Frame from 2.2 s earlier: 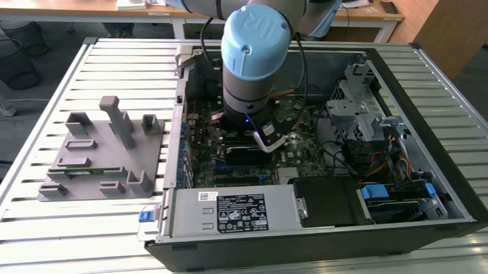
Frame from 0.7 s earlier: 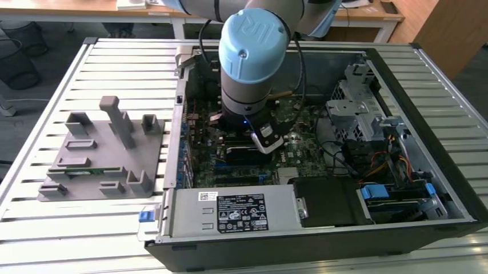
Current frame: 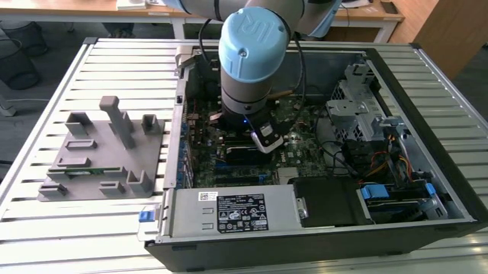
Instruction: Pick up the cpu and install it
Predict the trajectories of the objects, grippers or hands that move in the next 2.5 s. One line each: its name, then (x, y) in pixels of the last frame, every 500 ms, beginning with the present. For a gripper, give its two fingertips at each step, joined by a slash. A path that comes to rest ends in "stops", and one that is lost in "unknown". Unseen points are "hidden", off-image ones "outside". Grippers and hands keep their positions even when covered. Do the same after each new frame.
gripper: (239, 135)/(238, 135) (239, 133)/(239, 133) (239, 131)/(239, 131) (239, 129)/(239, 129) (239, 125)/(239, 125) (239, 121)/(239, 121)

